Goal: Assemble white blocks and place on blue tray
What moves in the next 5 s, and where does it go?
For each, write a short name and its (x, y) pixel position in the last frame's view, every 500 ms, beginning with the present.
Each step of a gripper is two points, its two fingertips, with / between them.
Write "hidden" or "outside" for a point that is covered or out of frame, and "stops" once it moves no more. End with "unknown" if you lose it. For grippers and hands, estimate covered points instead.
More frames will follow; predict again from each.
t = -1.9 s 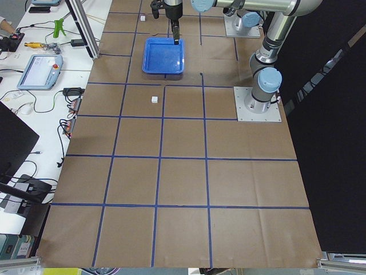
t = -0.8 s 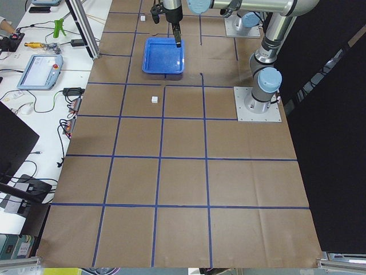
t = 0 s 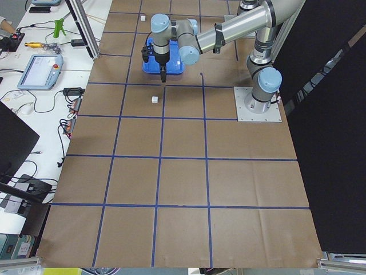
white block: (154, 100) (154, 100) (154, 100) (154, 100) (154, 99) (152, 96) (152, 75) (156, 68) (161, 63) (165, 58) (167, 59)
robot's left gripper: (162, 87)/(162, 76) (159, 100)/(160, 88) (156, 104)/(157, 93) (154, 104)/(155, 93) (154, 101)/(154, 96) (149, 95)/(151, 91) (149, 74)/(153, 72) (157, 61)/(162, 60) (160, 59)/(165, 59) (164, 59)/(169, 59) (163, 60)/(172, 59)
robot's right gripper: outside outside outside (148, 5)/(136, 4) (149, 14)/(138, 14) (150, 17)/(139, 17) (150, 19)/(140, 19) (149, 19)/(142, 19) (149, 19)/(143, 19) (147, 18)/(142, 18) (146, 12)/(141, 11)

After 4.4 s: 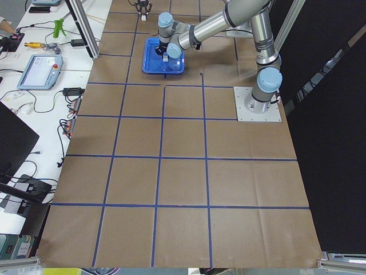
white block: (144, 18) (146, 14) (149, 9) (154, 17) (160, 32) (163, 43) (164, 51) (166, 55) stops
robot's left gripper: (164, 59)/(169, 59) (165, 61)/(171, 60) (160, 50)/(173, 48) (164, 32)/(178, 30) (167, 28)/(181, 24) (167, 31)/(176, 23) (170, 33)/(174, 23) (172, 34)/(175, 23) (176, 33)/(177, 22) stops
robot's right gripper: (147, 19)/(143, 19) (145, 12)/(141, 12) (152, 11)/(147, 10) (158, 18)/(153, 18) (164, 34)/(159, 34) (167, 46)/(162, 45) (168, 52)/(163, 51) (169, 55)/(164, 54) stops

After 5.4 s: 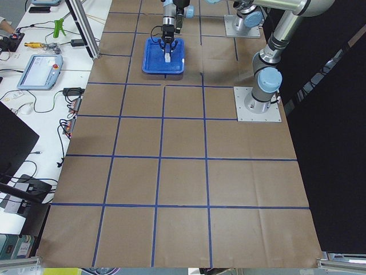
robot's right gripper: (171, 57)/(166, 56) (171, 57)/(166, 57) (171, 57)/(166, 57) (172, 57)/(167, 57) (172, 58)/(167, 57) (171, 58)/(167, 57) (173, 58)/(166, 57) (173, 54)/(161, 53) (169, 46)/(157, 45) (169, 27)/(158, 23) (169, 13)/(166, 5)

